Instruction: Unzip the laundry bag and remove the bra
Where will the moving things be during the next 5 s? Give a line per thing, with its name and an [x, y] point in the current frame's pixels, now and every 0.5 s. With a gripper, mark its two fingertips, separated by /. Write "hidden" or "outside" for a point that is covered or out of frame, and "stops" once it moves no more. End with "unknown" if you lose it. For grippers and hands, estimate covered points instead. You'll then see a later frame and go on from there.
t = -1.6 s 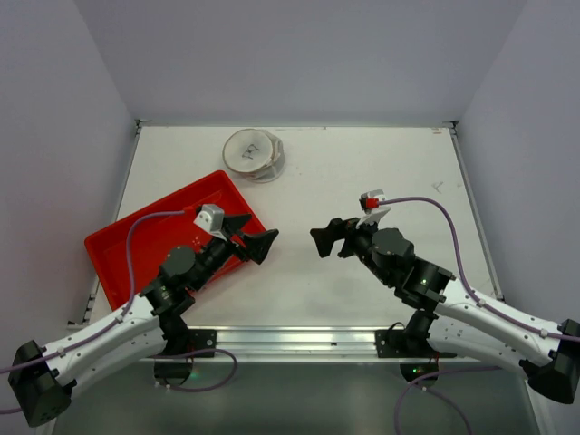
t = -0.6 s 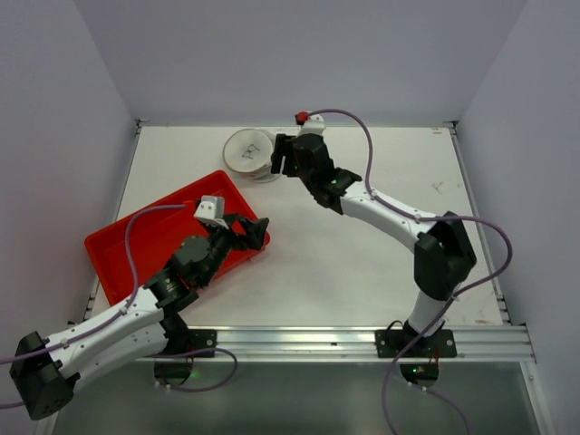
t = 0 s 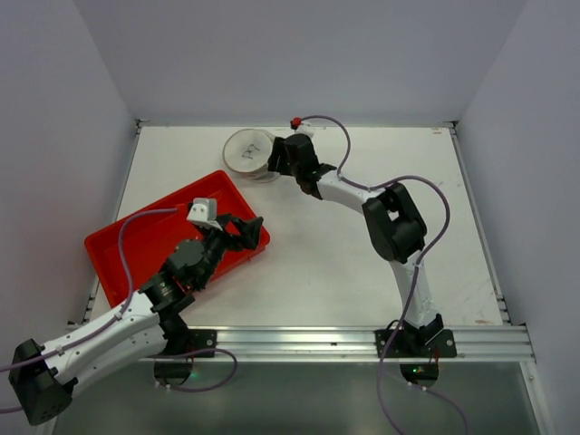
white mesh laundry bag: [254, 155] [256, 156] [284, 164] [336, 187] [338, 208] [336, 212] [333, 214] [333, 218] [330, 225] [326, 227] [325, 227]
robot's left gripper: [231, 213]/[260, 216] [233, 215]/[262, 218] [239, 217]/[268, 221] [283, 198]/[309, 211] [311, 210]/[327, 234] [324, 215]/[336, 236] [325, 212]/[337, 231] [329, 221]/[329, 222] [317, 219]/[317, 219] stops
robot's right gripper: [270, 160]/[286, 162] [263, 160]/[275, 162] [290, 160]/[291, 161] [345, 183]/[346, 184] [348, 202]/[349, 203] [345, 206]/[345, 207] [342, 206]/[343, 207] [340, 206]/[342, 209] [344, 207]/[351, 208] [336, 207]/[343, 206] [324, 219]/[330, 216]

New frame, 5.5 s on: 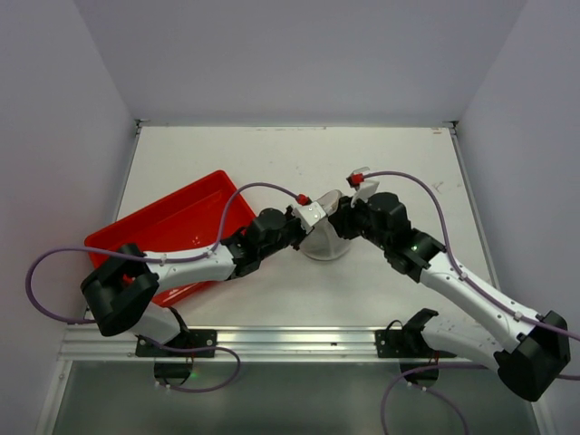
white mesh laundry bag: [325, 227] [325, 227] [325, 227] [325, 227] [325, 229] [325, 232] [327, 228] [325, 228] [327, 234] [322, 242] [318, 249]
robot's left gripper: [315, 222]/[315, 222] [315, 222]/[315, 222] [315, 222]/[315, 222] [315, 222]/[315, 222] [314, 222]/[314, 222] [314, 227]/[314, 227] [301, 205]/[310, 215] [319, 216]/[329, 237] [324, 223]/[325, 224] [317, 224]/[318, 226] [314, 227]/[315, 229]
robot's right gripper: [329, 217]/[335, 214] [330, 209]/[336, 207] [328, 212]/[334, 210] [332, 212]/[334, 211] [341, 210]/[342, 210] [348, 209]/[348, 209] [337, 213]/[337, 213] [328, 217]/[328, 217] [329, 218]/[329, 218] [331, 217]/[331, 217] [348, 209]/[348, 209]

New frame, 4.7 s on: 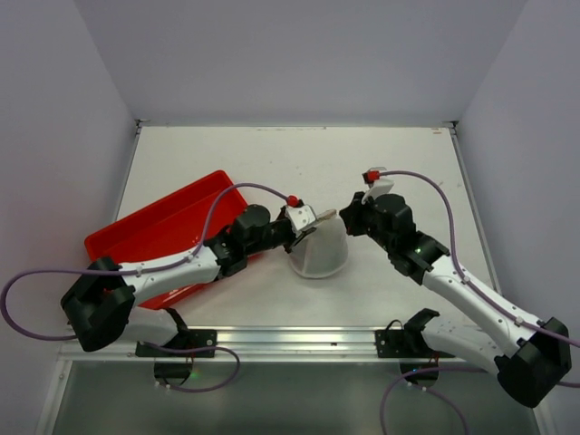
robot's left gripper: [315, 226]/[316, 228] [313, 230]/[314, 232] [308, 232]/[309, 234] stops
robot's right gripper: [341, 211]/[341, 211] [337, 211]/[345, 209] [320, 217]/[331, 215] [315, 217]/[324, 216] [314, 219]/[319, 218] [314, 222]/[320, 221] [315, 225]/[319, 224] [310, 224]/[314, 223] [309, 224]/[313, 223] [314, 224]/[315, 224] [326, 221]/[326, 220]

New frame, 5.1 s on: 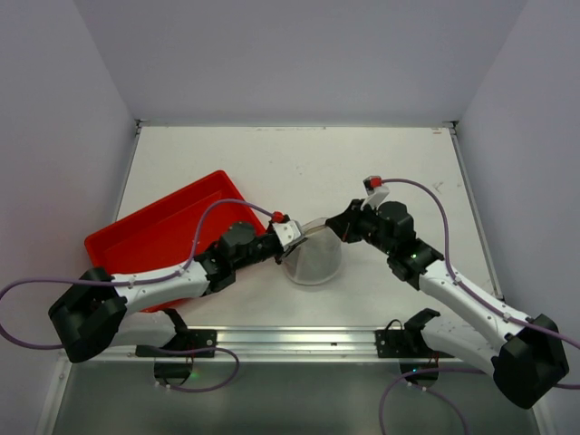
white mesh laundry bag: [313, 252] [317, 249] [317, 249] [319, 250] [320, 253] [323, 246] [323, 224] [322, 224] [322, 226] [323, 239] [321, 245]
robot's left gripper: [305, 234]/[307, 237] [316, 212]/[326, 232] [325, 218]/[333, 238] [331, 227]/[332, 228] [323, 231]/[323, 232] [320, 225]/[322, 229] [306, 193]/[322, 220] [329, 200]/[339, 229] [334, 209]/[341, 228] [335, 217]/[335, 217] [324, 223]/[324, 223]
robot's right gripper: [328, 220]/[328, 220] [333, 215]/[333, 215] [332, 214]/[332, 214] [334, 217]/[334, 217] [340, 214]/[340, 214] [347, 205]/[348, 205] [348, 200]/[348, 200] [342, 202]/[342, 202] [339, 205]/[339, 205] [342, 206]/[342, 206] [351, 205]/[351, 206]

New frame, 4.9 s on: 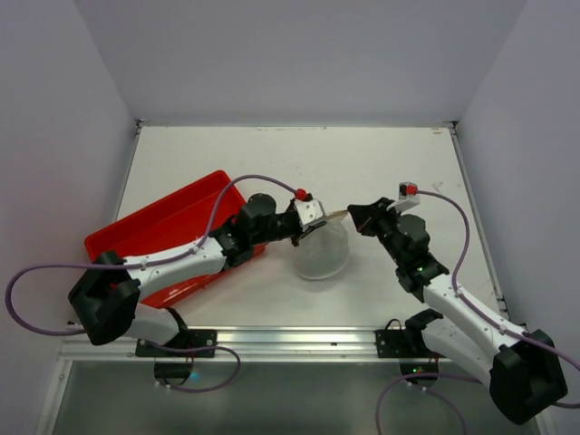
white mesh laundry bag: [321, 246] [320, 244] [344, 213] [340, 216] [334, 224] [332, 229] [327, 233] [324, 228] [320, 230] stops
robot's left gripper: [326, 222]/[326, 222] [318, 218]/[320, 222] [312, 189]/[323, 209] [322, 201]/[329, 225] [331, 203]/[333, 226] [338, 221]/[339, 226] [328, 225]/[328, 225] [317, 206]/[319, 215] [313, 194]/[321, 223] [325, 203]/[329, 235] [331, 207]/[335, 234]
robot's right gripper: [351, 205]/[351, 206] [355, 203]/[355, 203] [357, 199]/[358, 199] [344, 207]/[345, 207] [342, 213]/[342, 213] [342, 214]/[342, 214] [354, 214]/[355, 214] [349, 213]/[350, 213] [336, 215]/[336, 215] stops

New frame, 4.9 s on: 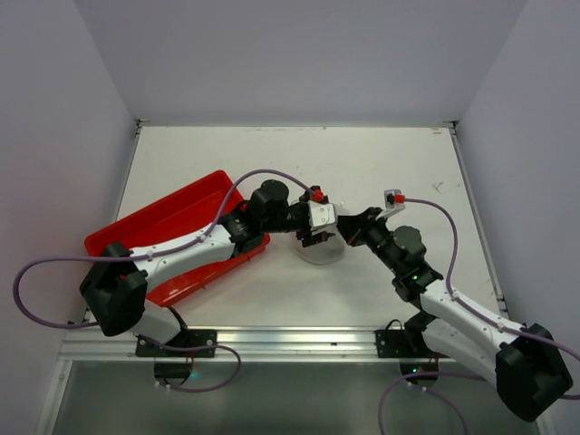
white mesh laundry bag: [320, 231] [320, 231] [319, 232] [317, 235] [313, 239] [310, 240] [314, 235] stops
robot's left gripper: [331, 207]/[335, 234] [331, 210]/[334, 233] [329, 221]/[329, 221] [321, 222]/[321, 222] [317, 225]/[317, 225] [315, 227]/[315, 227] [317, 225]/[318, 233] [296, 197]/[311, 220] [272, 195]/[294, 206] [249, 199]/[272, 207] [233, 196]/[257, 201]
robot's right gripper: [333, 216]/[333, 216] [334, 215]/[334, 215] [334, 216]/[334, 216] [340, 215]/[340, 215] [345, 210]/[345, 210] [339, 206]/[339, 206] [343, 202]/[344, 202] [342, 198]/[351, 197] [331, 178]/[345, 173] [302, 214]/[317, 197] [301, 220]/[314, 200]

